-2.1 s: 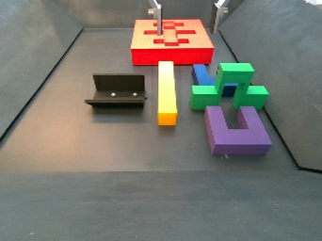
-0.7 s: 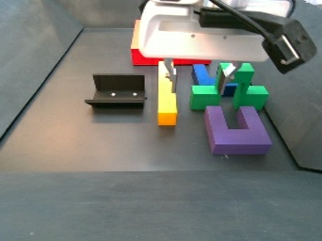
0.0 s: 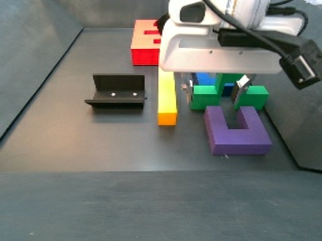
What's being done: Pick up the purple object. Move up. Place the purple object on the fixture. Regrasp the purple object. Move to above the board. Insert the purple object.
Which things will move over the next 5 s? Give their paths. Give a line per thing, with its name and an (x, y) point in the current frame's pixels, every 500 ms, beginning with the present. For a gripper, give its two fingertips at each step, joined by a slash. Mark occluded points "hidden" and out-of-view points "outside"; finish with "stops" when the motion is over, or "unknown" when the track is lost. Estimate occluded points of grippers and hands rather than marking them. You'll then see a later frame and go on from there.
purple U-shaped block: (237, 131) (237, 131) (237, 131) (237, 131) (239, 131) (241, 131) (242, 130) (240, 129) (240, 121) (240, 109) (221, 87)
gripper: (188, 99)/(230, 100) (190, 108)/(230, 109) (193, 114)/(232, 115) (194, 117)/(233, 117) (194, 117)/(233, 117) (205, 116)/(222, 116) (206, 115)/(223, 116) (205, 113)/(222, 114) (204, 110)/(221, 111) (205, 94)/(224, 94) (177, 65)/(199, 66)

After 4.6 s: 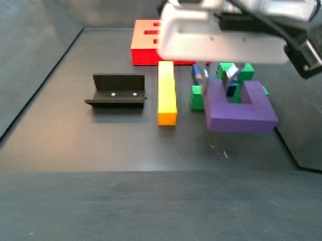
purple U-shaped block: (240, 107) (216, 82) (192, 57) (171, 56) (152, 60) (137, 61) (127, 63) (125, 66) (119, 68) (114, 71) (115, 74)
gripper: (201, 91)/(221, 92) (171, 59)/(194, 60) (152, 37)/(175, 39) (139, 34)/(161, 35) (124, 41)/(143, 42) (111, 42)/(129, 44) (104, 45)/(121, 47) (103, 47)/(119, 48) (95, 51)/(112, 52) (89, 51)/(106, 53) (90, 56)/(107, 57)

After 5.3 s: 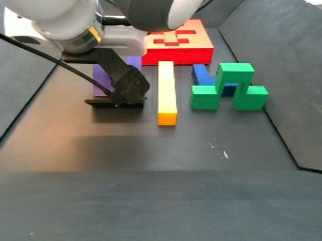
gripper: (92, 59)/(109, 59) (83, 60)/(120, 61) (69, 52)/(107, 54) (71, 48)/(109, 49) (73, 48)/(111, 48) (73, 46)/(112, 47) (73, 42)/(111, 43) (74, 38)/(112, 38) (85, 56)/(121, 56) (86, 63)/(123, 63) (84, 69)/(120, 69)

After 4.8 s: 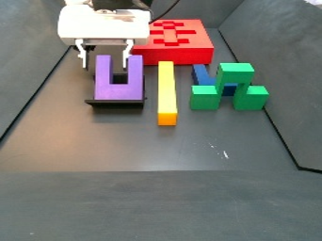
purple U-shaped block: (119, 78) (117, 77) (115, 75) (114, 74) (114, 73) (105, 36) hidden hidden hidden hidden hidden
gripper: (86, 68)/(122, 68) (82, 68)/(118, 69) (92, 65)/(108, 65) (89, 63)/(106, 63) (87, 64)/(104, 64) (77, 24)/(96, 25) outside outside outside outside outside

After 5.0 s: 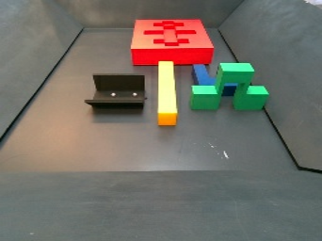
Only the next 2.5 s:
purple U-shaped block: hidden hidden (168, 2) (169, 6) (169, 10) (170, 12)
gripper: outside outside outside outside outside (152, 4)/(164, 5)

